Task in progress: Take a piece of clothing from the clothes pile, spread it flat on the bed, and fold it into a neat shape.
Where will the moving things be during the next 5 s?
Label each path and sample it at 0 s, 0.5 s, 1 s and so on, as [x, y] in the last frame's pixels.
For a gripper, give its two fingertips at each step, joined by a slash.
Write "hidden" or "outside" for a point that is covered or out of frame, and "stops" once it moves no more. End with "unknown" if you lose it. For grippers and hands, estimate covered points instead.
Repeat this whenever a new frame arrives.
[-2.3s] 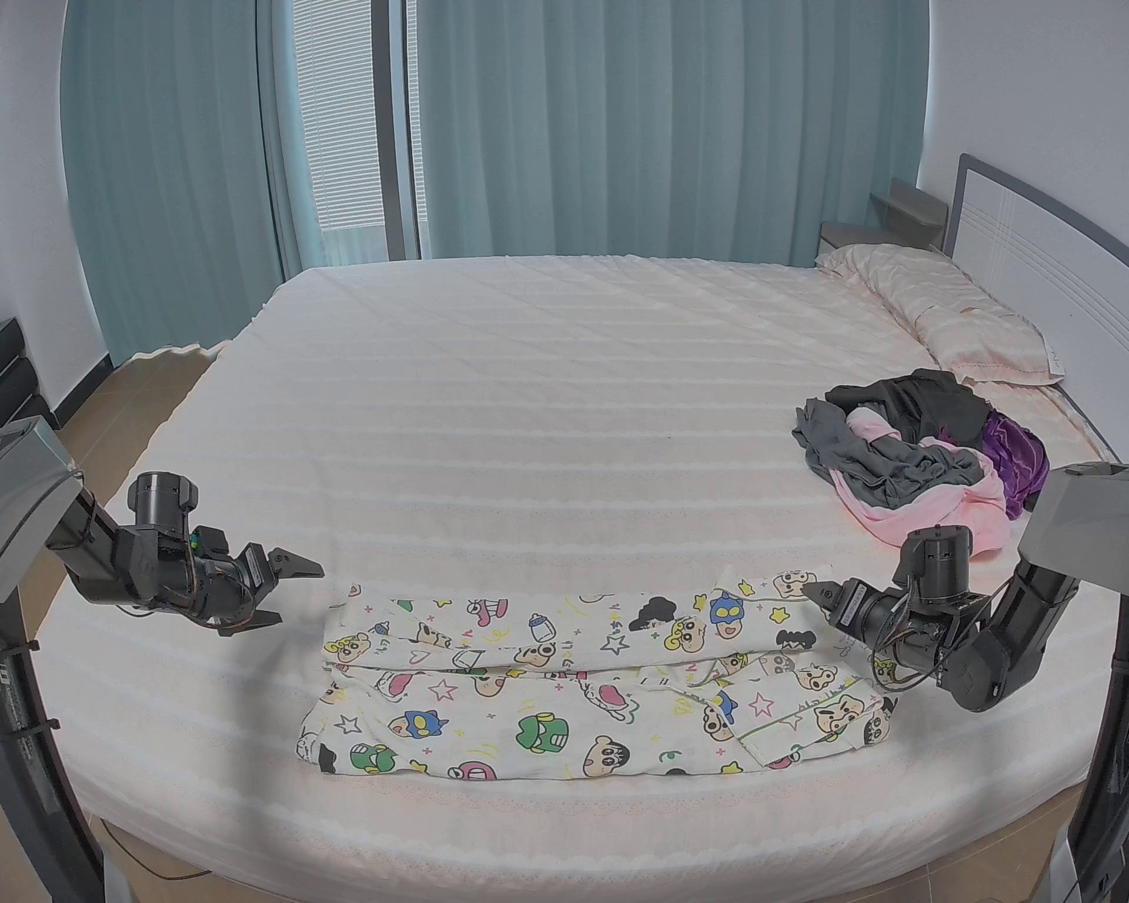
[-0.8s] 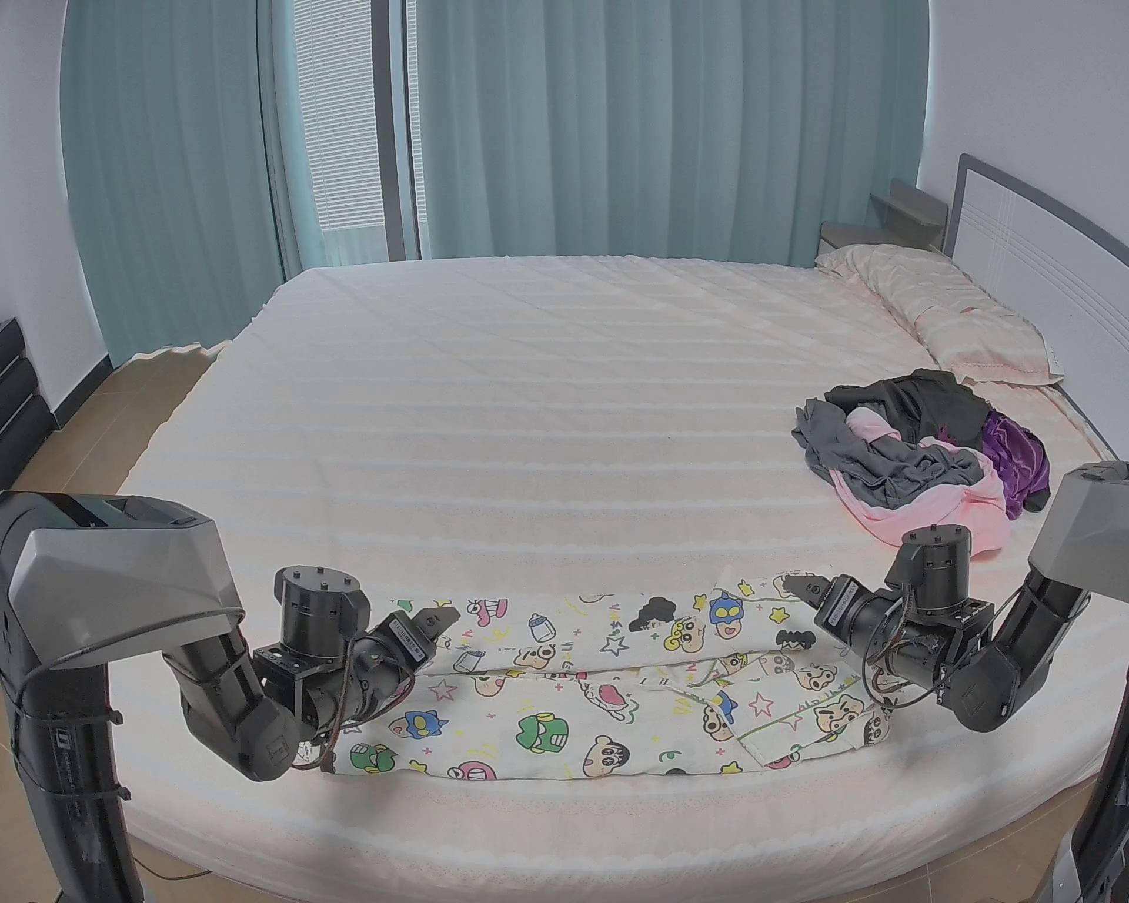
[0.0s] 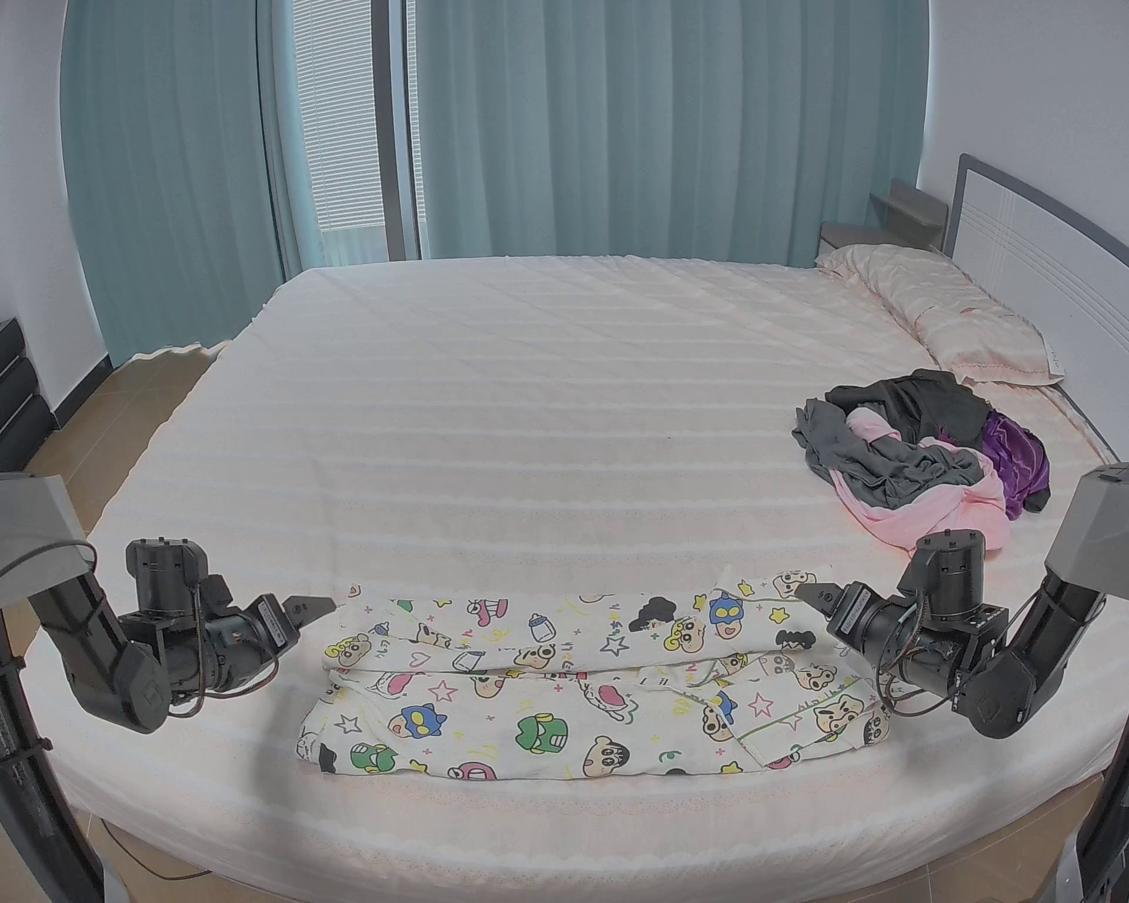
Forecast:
robot's left gripper: [282, 648]/[333, 608] [272, 659]/[330, 640] [313, 665]/[377, 656] [329, 675]/[394, 670] [370, 678]/[375, 678] [334, 659]/[339, 659] [329, 654]/[333, 653] [311, 691]/[369, 681] [305, 668]/[363, 643] [320, 670]/[379, 645] [356, 667]/[364, 663]
robot's right gripper: [801, 590]/[856, 631] [823, 642]/[879, 677] [822, 659]/[880, 692] [820, 661]/[878, 694] [820, 661]/[878, 694] [840, 644]/[895, 680] stops

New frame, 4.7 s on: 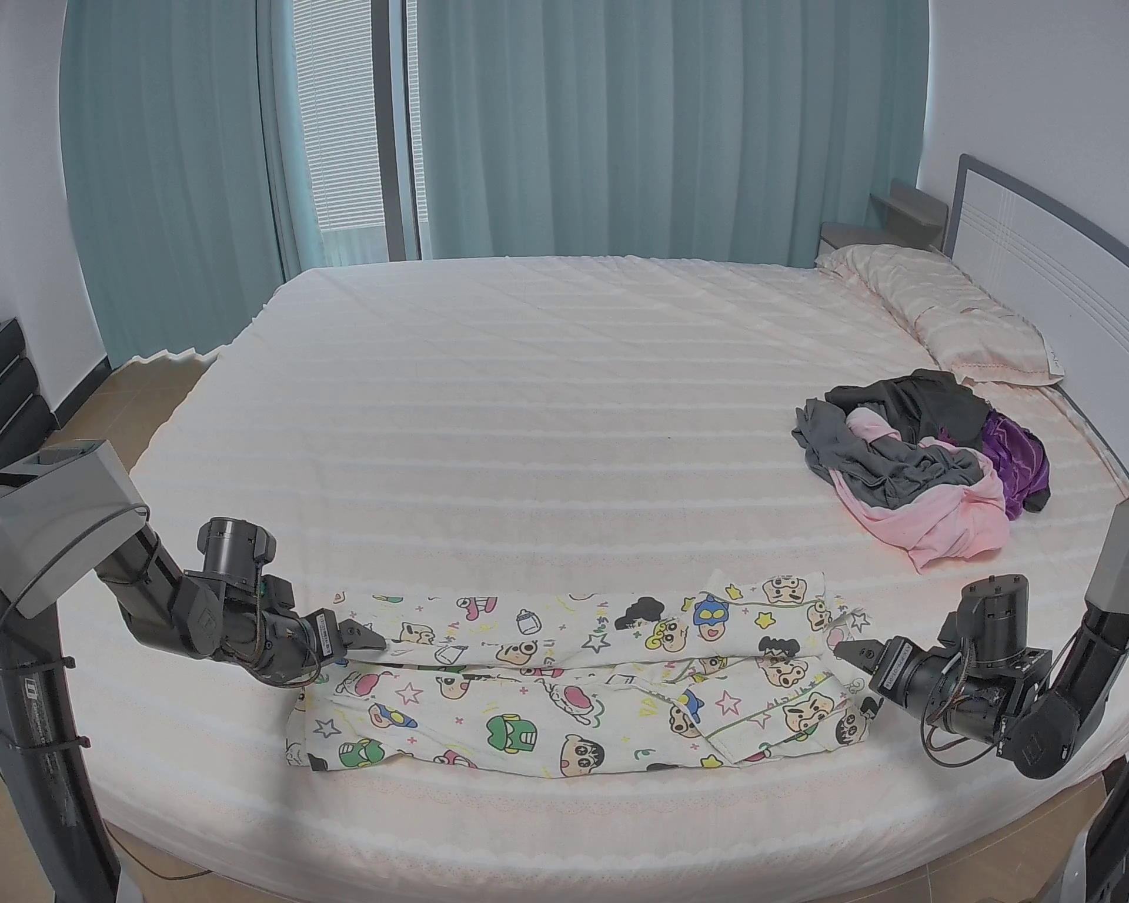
white cartoon-print shirt: [584, 677] [580, 677] [543, 674] [483, 669] [483, 668] [553, 672] [582, 675] [584, 678] [586, 674] [586, 662] [596, 654]
robot's left gripper: [328, 671]/[386, 647] [350, 659]/[355, 657] [287, 627]/[292, 625] [205, 578]/[210, 575] [322, 575]/[330, 572] [547, 588]/[557, 584] [615, 582]/[623, 577] [590, 616]/[676, 560] [541, 638]/[619, 576] [371, 731]/[430, 661] [360, 748]/[407, 672]
robot's right gripper: [840, 648]/[894, 684] [840, 650]/[894, 686] [841, 649]/[895, 686] [846, 645]/[899, 682] [846, 644]/[899, 681] [842, 642]/[896, 678] [834, 648]/[889, 682] [832, 651]/[888, 685] [832, 651]/[888, 685] [822, 644]/[877, 678] [814, 643]/[866, 682]

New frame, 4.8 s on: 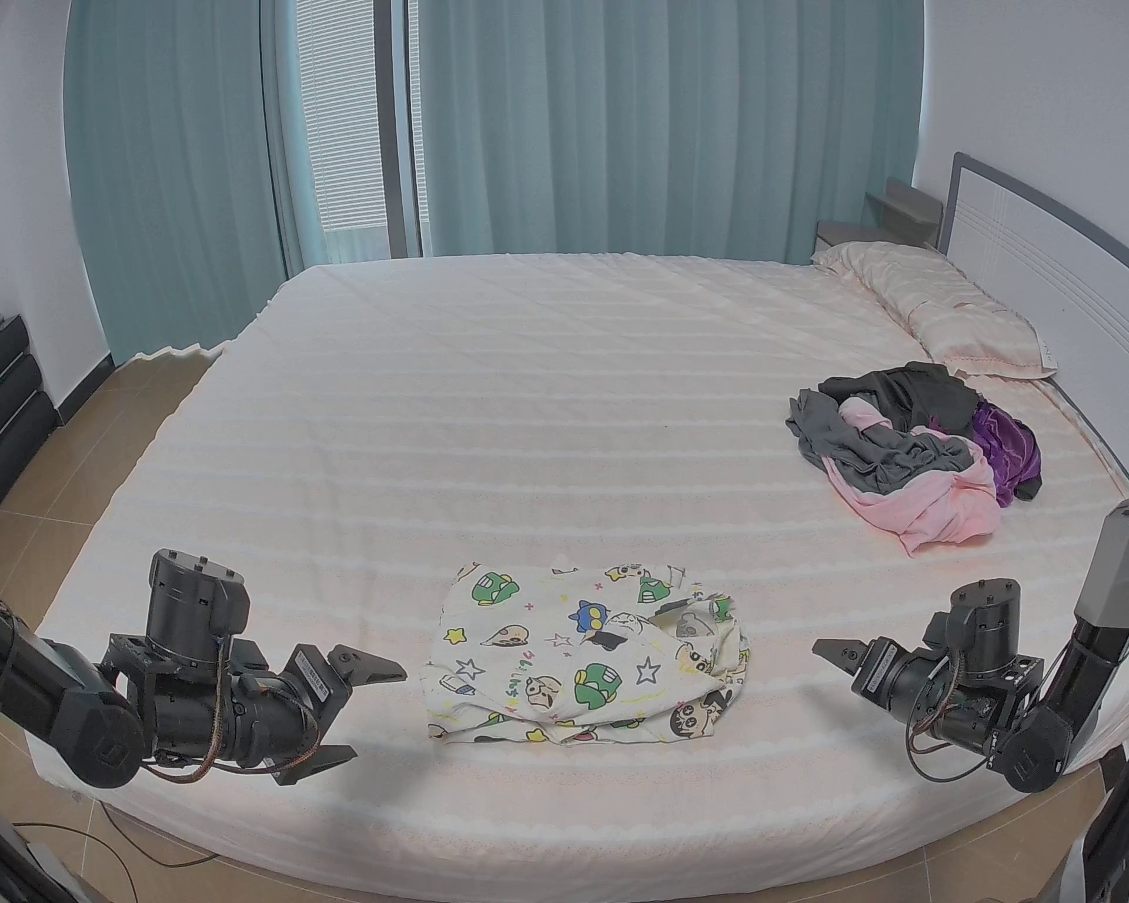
white cartoon-print shirt: [586, 654] [610, 653] [635, 653] [640, 655] [645, 657] stops
robot's left gripper: [353, 750]/[403, 675] [354, 748]/[394, 670] [346, 755]/[383, 677] [347, 761]/[384, 684] [349, 764]/[385, 689] [349, 765]/[386, 690] stops
robot's right gripper: [818, 645]/[873, 681] [785, 609]/[837, 653] [689, 561]/[751, 606] [681, 590]/[746, 630] [688, 587]/[736, 618] [761, 567]/[764, 570] [773, 553]/[787, 566] [753, 513]/[804, 563] [693, 597]/[763, 611] [690, 620]/[739, 620] [740, 638]/[744, 638]

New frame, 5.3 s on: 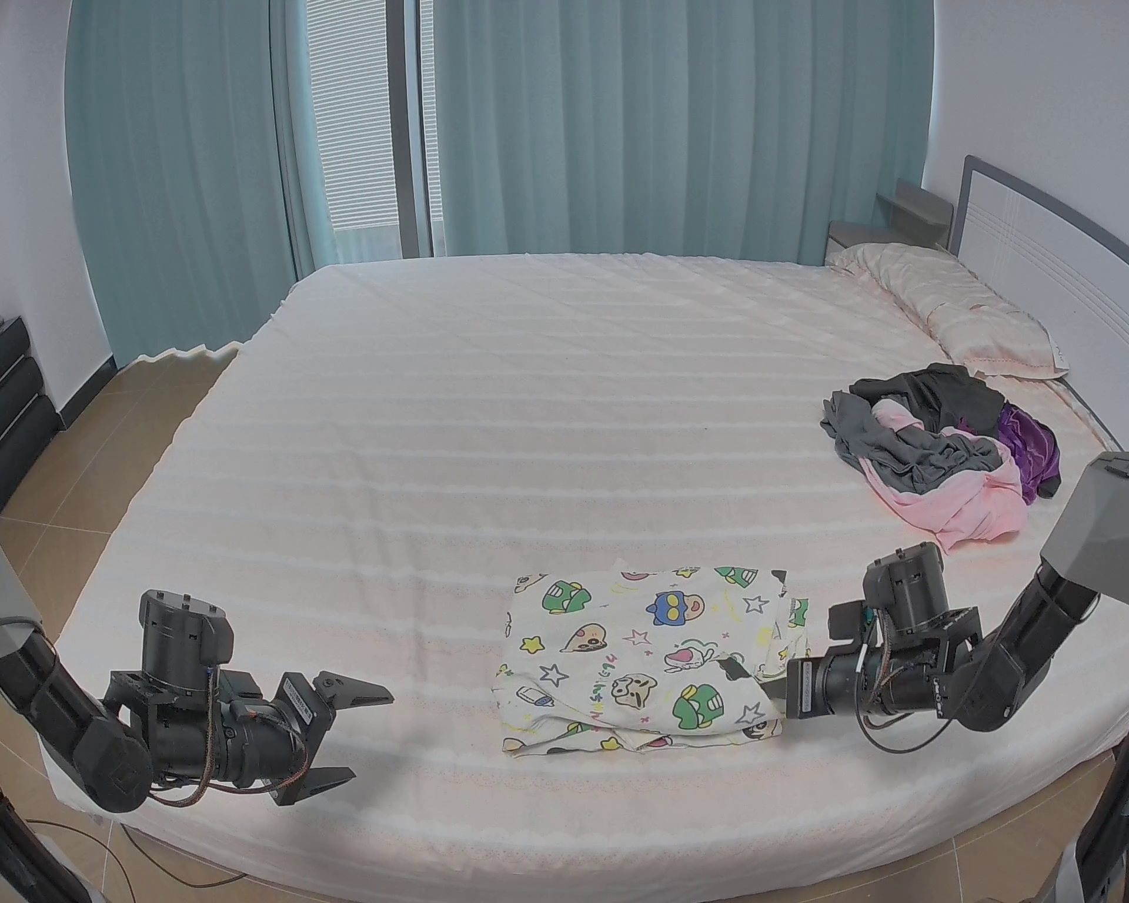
robot's right gripper: [763, 687]/[768, 687] [749, 703]/[817, 699] [738, 617]/[803, 633] [716, 575]/[782, 596] [722, 570]/[783, 591] [763, 550]/[766, 551] [761, 527]/[777, 535] [756, 525]/[816, 555] [717, 649]/[785, 668] [710, 680]/[781, 693] [694, 710]/[762, 724]

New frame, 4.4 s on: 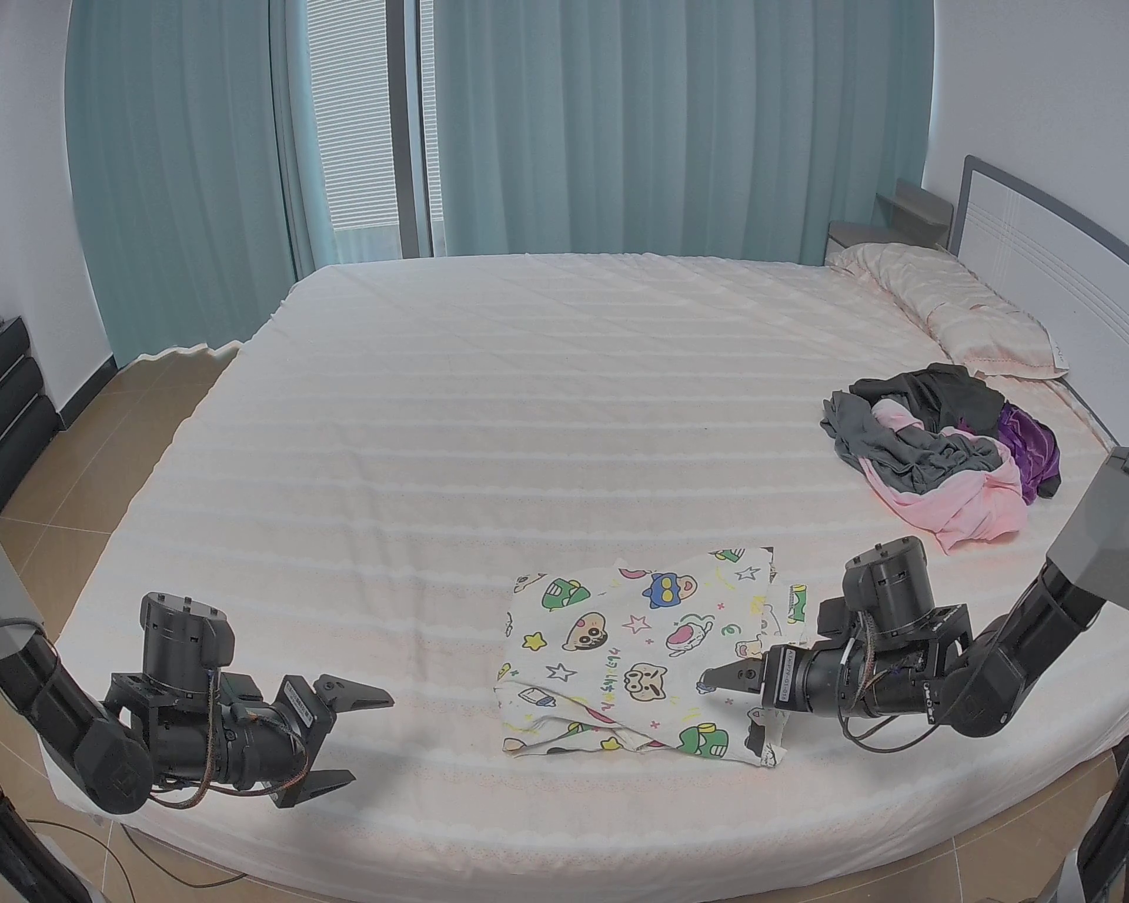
robot's right gripper: [708, 677]/[779, 691] [697, 710]/[768, 723] [744, 723]/[747, 724] [781, 716]/[785, 717] [783, 712]/[802, 714] [749, 624]/[815, 639] [712, 580]/[776, 607] [716, 585]/[780, 606] [742, 586]/[748, 588] [757, 567]/[760, 569] [759, 546]/[762, 548]

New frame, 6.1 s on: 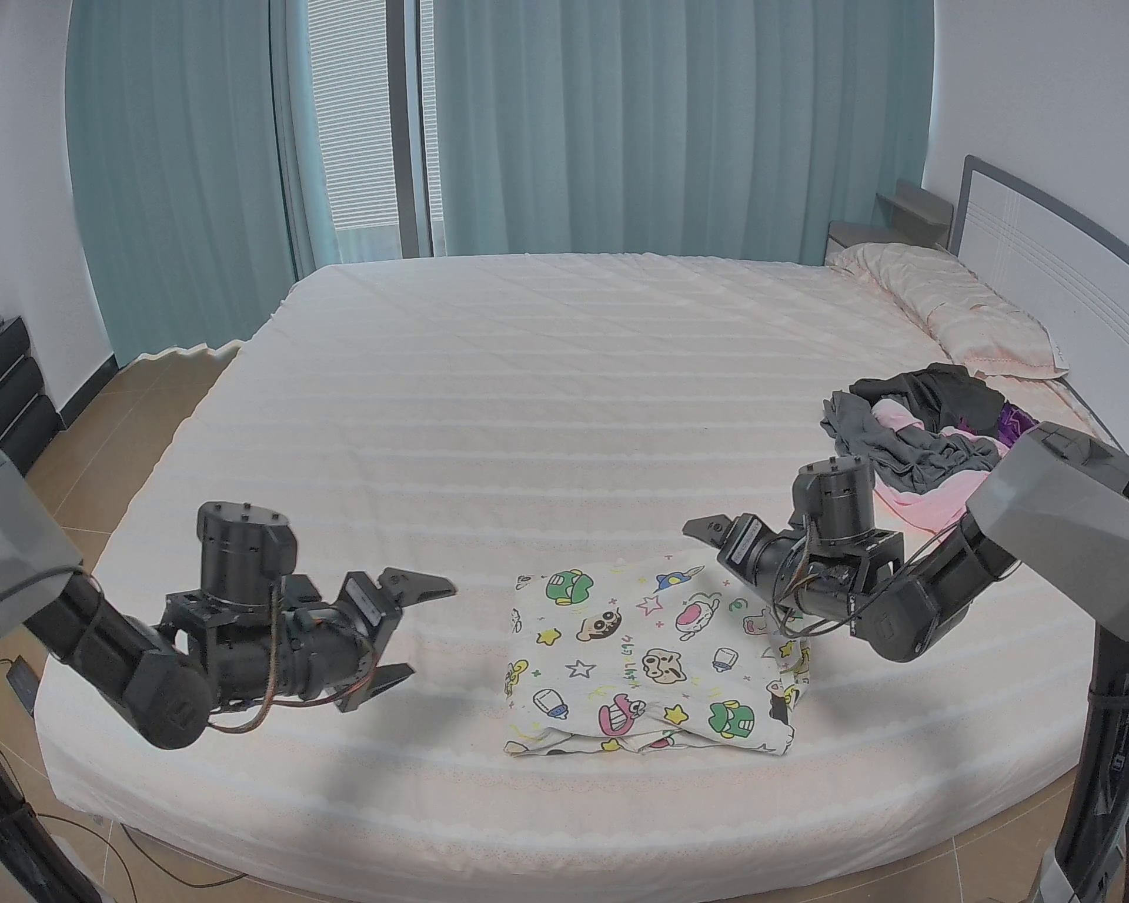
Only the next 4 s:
robot's left gripper: [411, 667]/[454, 589] [527, 679]/[584, 610] [530, 743]/[598, 685] [482, 675]/[551, 617] [460, 669]/[531, 632] [502, 674]/[571, 638] [555, 662]/[560, 659] [557, 650]/[562, 646] [559, 649]/[564, 645]
robot's right gripper: [691, 529]/[747, 577] [688, 614]/[748, 655] [713, 631]/[773, 671] [767, 597]/[829, 631] [746, 631]/[806, 657] [722, 650]/[779, 676] [734, 656]/[738, 659] [738, 643]/[742, 647] [746, 635]/[750, 639]

